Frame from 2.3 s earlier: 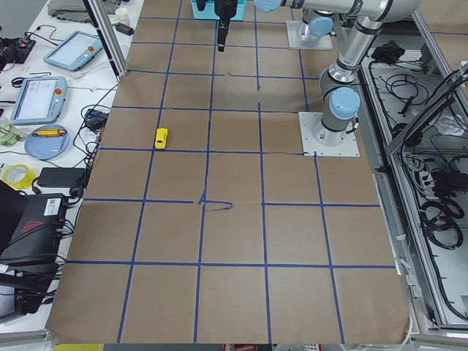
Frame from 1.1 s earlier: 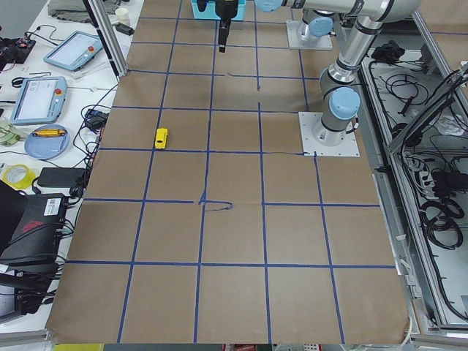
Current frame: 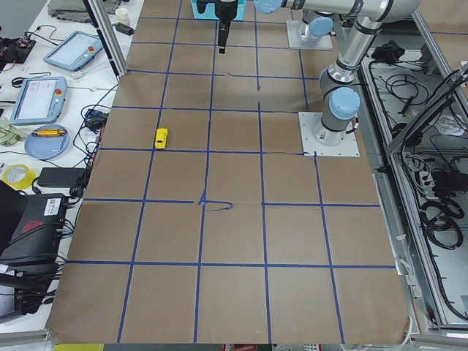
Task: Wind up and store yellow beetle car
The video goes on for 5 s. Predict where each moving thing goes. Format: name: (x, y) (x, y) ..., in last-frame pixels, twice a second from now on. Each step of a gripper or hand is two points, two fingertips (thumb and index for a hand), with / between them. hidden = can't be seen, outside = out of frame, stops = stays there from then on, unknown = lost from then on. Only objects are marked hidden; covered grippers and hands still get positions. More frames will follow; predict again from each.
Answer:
person's hand: outside outside (13, 7)/(18, 20) (14, 9)/(19, 21) (14, 13)/(21, 22) (15, 16)/(22, 23) outside outside outside outside outside
robot's left gripper: (222, 54)/(225, 40) (222, 54)/(225, 40) (222, 55)/(225, 41) (222, 55)/(225, 41) (222, 55)/(225, 41) (221, 56)/(224, 42) (211, 70)/(220, 57) (189, 97)/(207, 89) (167, 114)/(188, 113) (152, 124)/(172, 125) (149, 131)/(169, 131)

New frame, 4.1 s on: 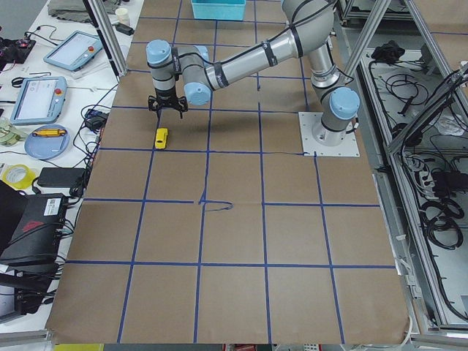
robot's left gripper: (161, 117)/(182, 117) (150, 127)/(170, 128) (150, 132)/(169, 133) (153, 136)/(171, 136) (157, 137)/(169, 137) (159, 138)/(167, 138) (157, 137)/(166, 138) (157, 137)/(166, 137) (157, 138)/(166, 139) (158, 143)/(166, 143) (157, 146)/(166, 147)

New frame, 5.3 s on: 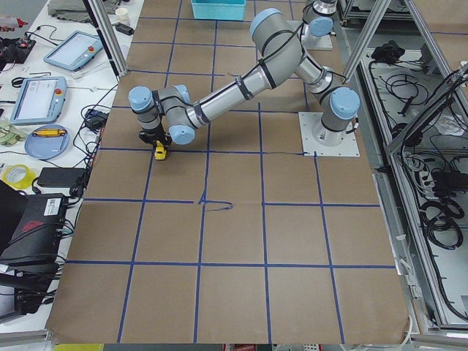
yellow beetle toy car: (161, 149) (161, 150) (161, 152) (161, 153) (162, 154) (162, 155) (162, 156) (162, 157) stops
person's hand: (4, 22)/(13, 29) (2, 16)/(7, 20) outside outside outside outside outside outside outside outside outside
robot's left gripper: (157, 148)/(166, 149) (158, 150)/(167, 151) (159, 151)/(167, 152) (158, 152)/(167, 152) (158, 153)/(167, 153) (158, 155)/(167, 155) (158, 156)/(167, 156) (158, 156)/(167, 157) (158, 156)/(167, 157) stops

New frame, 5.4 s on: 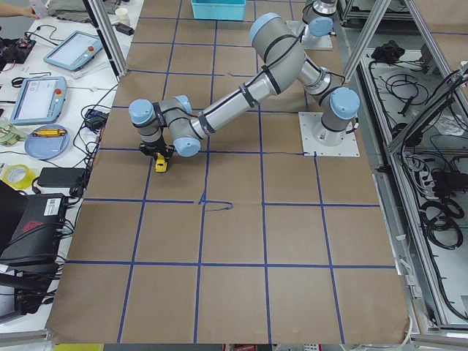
yellow beetle toy car: (162, 162) (167, 131) (173, 100) (178, 71) (181, 53) (182, 50) (183, 48) hidden hidden (183, 48) (183, 48)
person's hand: (34, 8)/(39, 17) (31, 18)/(35, 25) (28, 29)/(31, 34) (26, 37)/(28, 41) stops
robot's left gripper: (158, 160)/(167, 161) (152, 159)/(171, 160) (152, 159)/(171, 160) (152, 159)/(171, 160) (151, 159)/(170, 159) (154, 143)/(174, 140) (165, 115)/(184, 106) (190, 87)/(203, 74) (214, 69)/(222, 54) (219, 63)/(227, 50) (226, 60)/(228, 46)
robot's right gripper: outside outside outside (230, 2)/outside (226, 1)/outside (214, 5)/outside (202, 17)/(194, 7) (196, 31)/(184, 24) (197, 42)/(184, 36) (192, 45)/(178, 41) (191, 48)/(176, 44)

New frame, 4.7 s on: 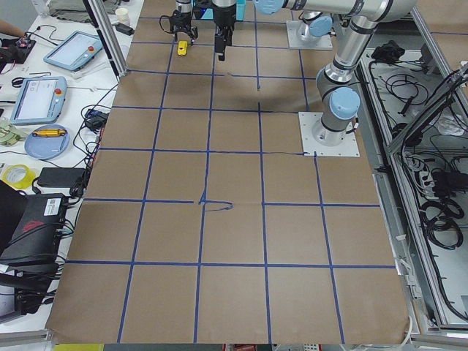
yellow beetle toy car: (183, 48) (183, 48) (183, 45) (184, 35) hidden hidden hidden hidden hidden hidden hidden
robot's left gripper: (222, 61)/(228, 48) (227, 59)/(226, 45) (222, 57)/(217, 43) (218, 56)/(213, 42) (216, 56)/(216, 42) stops
robot's right gripper: (192, 47)/(178, 43) (189, 49)/(175, 46) (187, 52)/(177, 49) (188, 45)/(181, 44) (195, 19)/(187, 17) outside outside (222, 2)/(215, 3) (222, 7)/(215, 7) outside outside

